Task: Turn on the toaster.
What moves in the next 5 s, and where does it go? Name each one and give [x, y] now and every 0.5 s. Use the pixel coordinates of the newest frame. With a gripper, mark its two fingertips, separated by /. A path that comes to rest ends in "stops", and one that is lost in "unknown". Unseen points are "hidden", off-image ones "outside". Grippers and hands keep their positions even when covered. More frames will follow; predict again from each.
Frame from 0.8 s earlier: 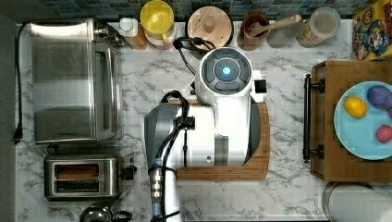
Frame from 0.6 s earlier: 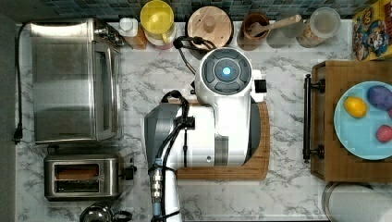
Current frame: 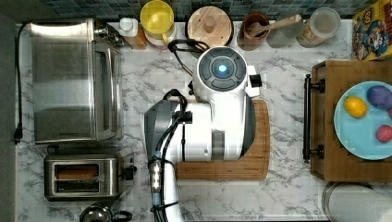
gripper: [214, 102]/[208, 99] [194, 118]/[189, 116] [169, 144]/[163, 143] [148, 163]/[142, 163] [135, 173]/[130, 174] [138, 189]/[132, 190] [137, 189]/[131, 189] [136, 185]/[130, 185] [136, 184]/[130, 183] [135, 183]/[130, 183] [139, 182]/[134, 182]

